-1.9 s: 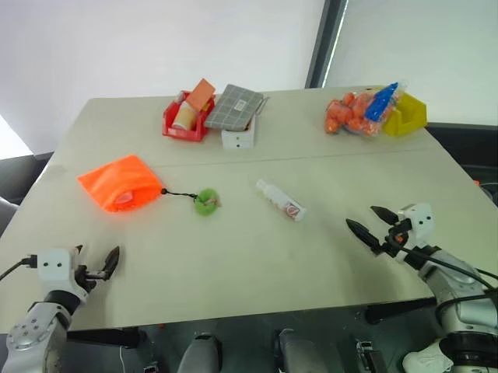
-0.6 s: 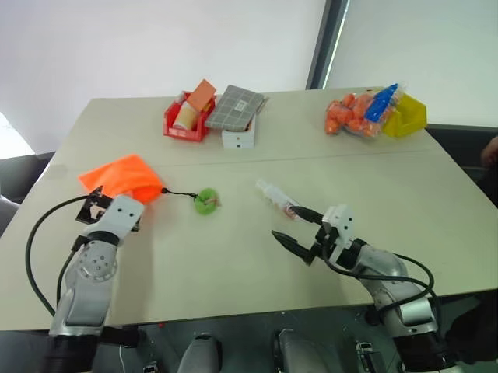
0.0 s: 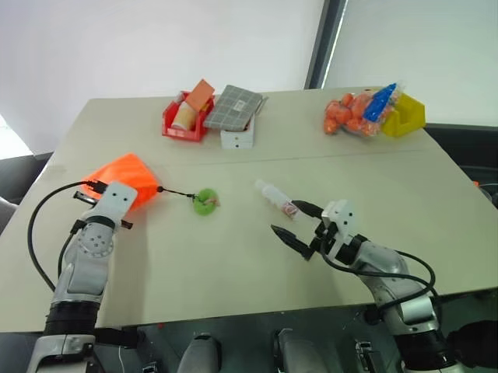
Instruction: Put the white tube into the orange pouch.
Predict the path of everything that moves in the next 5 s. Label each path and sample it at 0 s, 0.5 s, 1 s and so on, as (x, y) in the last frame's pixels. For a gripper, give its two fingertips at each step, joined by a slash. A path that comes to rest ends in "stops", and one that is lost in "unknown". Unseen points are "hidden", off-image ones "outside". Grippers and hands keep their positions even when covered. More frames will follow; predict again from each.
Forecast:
orange drawstring pouch: (120, 183) (142, 195) (170, 204) (166, 209) (169, 209) (173, 207) (178, 209) (181, 214) (178, 222) (169, 232) (168, 234)
white tube: (282, 200) (282, 200) (279, 200) (280, 201) (267, 213) (220, 234) (202, 221) hidden (191, 228) (182, 239) (181, 242)
green pull ring: (206, 202) (206, 202) (211, 202) (212, 202) (212, 202) (212, 202) (211, 201) (210, 202) (210, 205) (207, 213) (208, 217)
left gripper: (113, 200)/(119, 203) (150, 214)/(154, 216) (192, 227)/(196, 229) (173, 224)/(176, 226) (175, 219)/(178, 221) (180, 214)/(183, 216) (198, 217)/(200, 219) (207, 223)/(209, 225) (188, 239)/(190, 241) (157, 256)/(159, 258) (146, 235)/(161, 253)
right gripper: (270, 225)/(291, 200) (297, 207)/(319, 190) (276, 211)/(296, 197) (280, 210)/(294, 202) (271, 226)/(283, 214) (227, 245)/(236, 231) (208, 229)/(217, 218) (197, 227)/(205, 215) (208, 245)/(220, 220) (210, 232)/(228, 209) (203, 219)/(223, 204)

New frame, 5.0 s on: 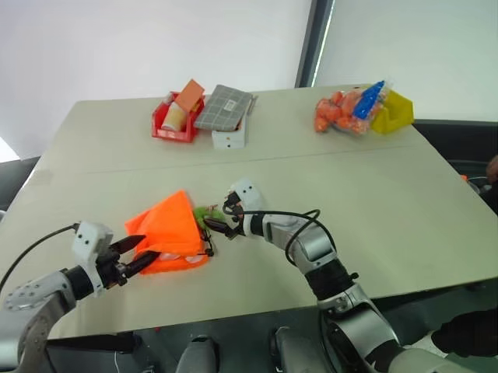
orange drawstring pouch: (168, 234) (171, 231) (180, 227) (180, 231) (181, 235) (179, 236) (176, 235) (172, 237) stops
white tube: (181, 242) (183, 239) (191, 224) (191, 227) (191, 231) hidden hidden hidden hidden hidden hidden
green pull ring: (208, 217) (215, 214) (260, 180) (250, 181) (240, 182) (246, 179) (257, 176) (262, 175) (267, 174) (267, 165) (265, 147)
left gripper: (146, 235)/(161, 253) (147, 222)/(163, 232) (174, 192)/(196, 205) (202, 198)/(217, 216) (229, 205)/(238, 228) (233, 216)/(237, 232) (230, 228)/(232, 235) (224, 227)/(228, 238) (219, 227)/(224, 242) (192, 199)/(202, 211) (202, 210)/(210, 224)
right gripper: (203, 219)/(223, 204) (221, 214)/(226, 211) (268, 180)/(273, 177) (259, 181)/(264, 178) (250, 182)/(255, 179) (255, 177)/(261, 174) (265, 171)/(270, 169) (270, 170)/(275, 168) (275, 170)/(280, 167) (275, 161)/(280, 159) (275, 142)/(281, 140)

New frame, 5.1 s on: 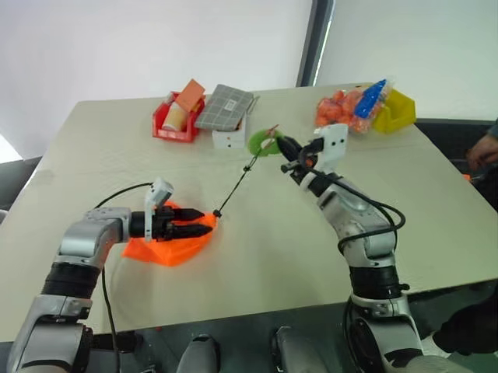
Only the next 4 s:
green pull ring: (265, 143) (264, 142) (266, 140) (257, 138) (254, 138) (253, 138) (261, 146) (267, 173) (258, 196)
left gripper: (205, 214)/(213, 229) (218, 205)/(227, 221) (222, 201)/(234, 224) (218, 204)/(236, 220) (217, 206)/(233, 222) (218, 212)/(224, 218) (214, 227)/(218, 230) (204, 234)/(213, 246) (198, 215)/(215, 238)
right gripper: (275, 138)/(281, 136) (274, 138)/(279, 137) (276, 135)/(282, 134) (268, 134)/(273, 131) (265, 135)/(270, 133) (264, 135)/(269, 132) (271, 141)/(276, 139) (278, 160)/(291, 156) (275, 173)/(298, 165)

